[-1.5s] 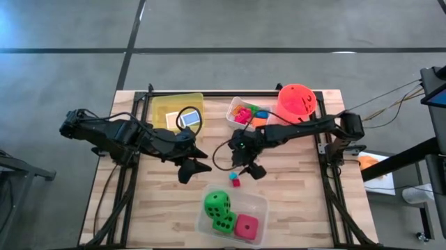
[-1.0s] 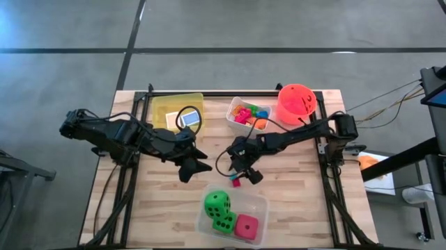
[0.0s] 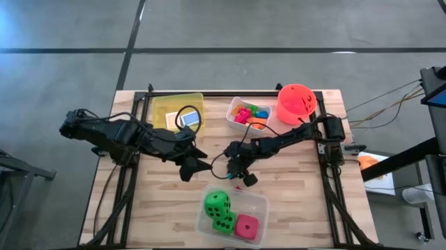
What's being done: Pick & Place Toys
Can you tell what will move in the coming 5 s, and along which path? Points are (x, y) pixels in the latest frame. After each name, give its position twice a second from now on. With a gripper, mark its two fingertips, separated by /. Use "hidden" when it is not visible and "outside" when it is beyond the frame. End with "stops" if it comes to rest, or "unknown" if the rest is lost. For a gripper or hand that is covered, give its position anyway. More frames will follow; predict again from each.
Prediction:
teal block: (230, 176) (231, 166) (233, 157) (243, 139) (257, 116) (251, 117) (248, 119) stops
robot's right gripper: (231, 179)/(228, 175) (230, 180)/(229, 177) (229, 168)/(228, 165) (238, 140)/(239, 137) (254, 119)/(257, 118) (249, 119)/(251, 118) (245, 120)/(247, 119) (245, 121)/(247, 119) (244, 123)/(249, 118) (248, 125)/(254, 118) (248, 144)/(249, 134)

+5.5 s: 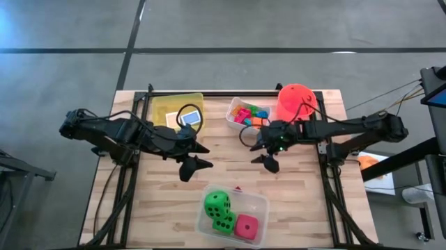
robot's right gripper: (251, 161)/(250, 151) (251, 166)/(250, 156) (251, 181)/(247, 170) (254, 193)/(245, 184) (246, 194)/(238, 186) (242, 192)/(235, 184) (241, 195)/(234, 186) (240, 196)/(232, 187) (240, 196)/(234, 189) (239, 195)/(236, 191) (241, 190)/(238, 185)

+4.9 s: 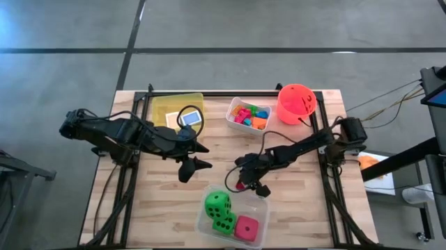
red block: (240, 186) (245, 171) (249, 148) (255, 121) (250, 119) (248, 119) hidden hidden hidden (254, 122) (254, 122)
robot's left gripper: (209, 151)/(211, 165) (210, 151)/(212, 164) (210, 149)/(212, 163) (211, 148)/(213, 162) (213, 145)/(215, 159) (212, 145)/(215, 159) (212, 145)/(215, 159) (212, 145)/(215, 159) (213, 139)/(214, 155) (204, 123)/(206, 138) (189, 125)/(190, 138)
robot's right gripper: (241, 192)/(238, 187) (245, 177)/(243, 171) (248, 154)/(247, 149) (252, 125)/(255, 122) (254, 121)/(257, 118) (250, 122)/(253, 119) (250, 123)/(254, 119) (250, 124)/(259, 116) (257, 124)/(261, 120) (265, 130)/(266, 129) (267, 132)/(270, 129)

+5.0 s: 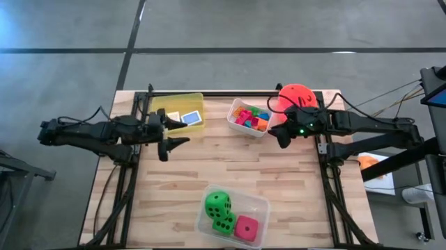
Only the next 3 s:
robot's left gripper: (189, 125)/(190, 138) (187, 132)/(189, 144) (187, 132)/(189, 145) (185, 135)/(186, 147) (185, 140)/(186, 151) (182, 139)/(183, 150) (180, 141)/(181, 151)
robot's right gripper: (267, 132)/(270, 129) (278, 125)/(282, 120) (282, 137)/(284, 129) (292, 153)/(288, 145) (294, 155)/(290, 147) (297, 161)/(292, 152) (301, 174)/(293, 164)

